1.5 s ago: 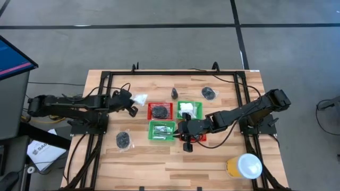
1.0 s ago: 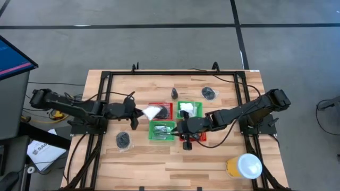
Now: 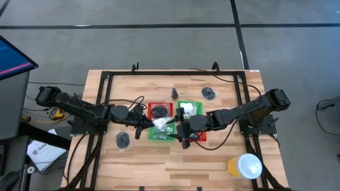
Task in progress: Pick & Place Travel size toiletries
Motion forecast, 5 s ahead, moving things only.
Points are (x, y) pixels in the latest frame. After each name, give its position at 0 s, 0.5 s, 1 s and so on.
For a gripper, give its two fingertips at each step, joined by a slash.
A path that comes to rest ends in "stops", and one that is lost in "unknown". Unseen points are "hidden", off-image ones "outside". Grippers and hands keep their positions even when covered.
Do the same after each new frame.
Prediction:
clear bag of white toiletries: (161, 123) (161, 124) (160, 124) (158, 123) (158, 123) (158, 123) (160, 119) (170, 115) (182, 113) (189, 113) (189, 112)
robot's right gripper: (168, 135)/(166, 124) (166, 131)/(164, 120) (164, 125)/(164, 114) (160, 126)/(160, 115) (159, 122)/(160, 115) (160, 119)/(160, 118) (161, 116)/(161, 116) (173, 112)/(173, 112) (186, 110)/(186, 109) (192, 108)/(192, 108) (193, 108)/(194, 108)

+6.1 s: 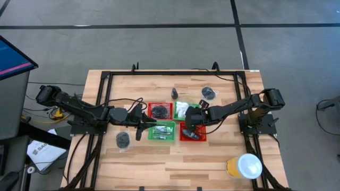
robot's right gripper: (191, 114)/(192, 112) (190, 116)/(193, 110) (187, 115)/(190, 110) (194, 109)/(197, 104) (205, 102)/(209, 99) (210, 98)/(214, 96) (209, 91)/(212, 89) (207, 89)/(210, 87) (207, 91)/(211, 89) (206, 91)/(209, 89) (206, 90)/(206, 90)

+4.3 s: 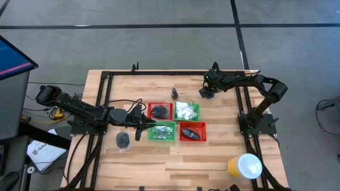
clear bag of black items: (208, 93) (208, 93) (204, 93) (198, 90) (192, 96) (188, 98) (187, 99) (177, 102) (173, 105) (173, 109) (172, 110)
robot's left gripper: (156, 122)/(156, 125) (156, 122)/(156, 125) (156, 122)/(156, 125) (156, 122)/(156, 124) (158, 118)/(158, 121) (166, 115)/(166, 118) (174, 113)/(175, 119) (175, 111)/(177, 117) stops
robot's right gripper: (205, 91)/(210, 89) (207, 90)/(208, 90) (204, 90)/(204, 90) (200, 85)/(200, 85) (193, 91)/(193, 91) (189, 92)/(189, 92) (190, 95)/(190, 95) (182, 97)/(182, 97) (173, 102)/(173, 102) (177, 105)/(177, 105) (177, 106)/(177, 106)

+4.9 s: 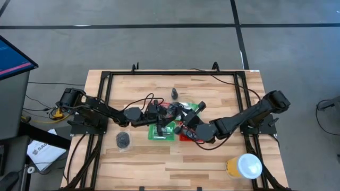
clear bag of black items: (173, 109) (171, 111) (171, 111) (164, 112) (160, 112) (159, 112) (157, 112) stops
robot's left gripper: (175, 111)/(176, 117) (175, 111)/(176, 114) (175, 112)/(175, 113) (166, 112)/(166, 113) (158, 113)/(158, 114) (156, 113)/(157, 114) (156, 113)/(156, 114) (155, 113)/(156, 114) (155, 111)/(156, 115) (155, 103)/(157, 108) (152, 104)/(154, 109)
robot's right gripper: (177, 105)/(177, 105) (176, 108)/(176, 108) (176, 108)/(176, 108) (178, 109)/(182, 106) (180, 112)/(183, 108) (186, 112)/(189, 109) (198, 107)/(201, 103) stops

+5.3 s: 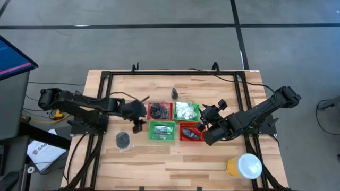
robot's left gripper: (146, 116)/(147, 122) (136, 131)/(136, 136) (131, 142)/(130, 148) (131, 142)/(130, 148) (133, 143)/(131, 151) (134, 141)/(131, 150) (133, 141)/(130, 149) (131, 142)/(128, 147) (130, 142)/(130, 142) (130, 141)/(129, 145) (129, 137)/(130, 143)

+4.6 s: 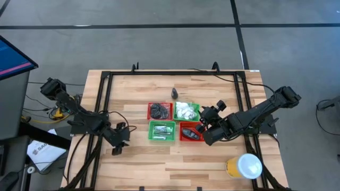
clear bag of black items: hidden hidden (117, 138) (115, 136) (115, 136) (114, 136) (114, 137) (121, 133) (135, 124) (149, 116) (158, 112)
robot's left gripper: (129, 141)/(129, 145) (129, 134)/(130, 140) (132, 133)/(134, 137) (123, 131)/(125, 135) (119, 129)/(121, 131) (120, 126)/(124, 132) (120, 128)/(120, 129) (128, 128)/(128, 128) (145, 114)/(145, 114) (157, 103)/(157, 103) (161, 100)/(161, 100)

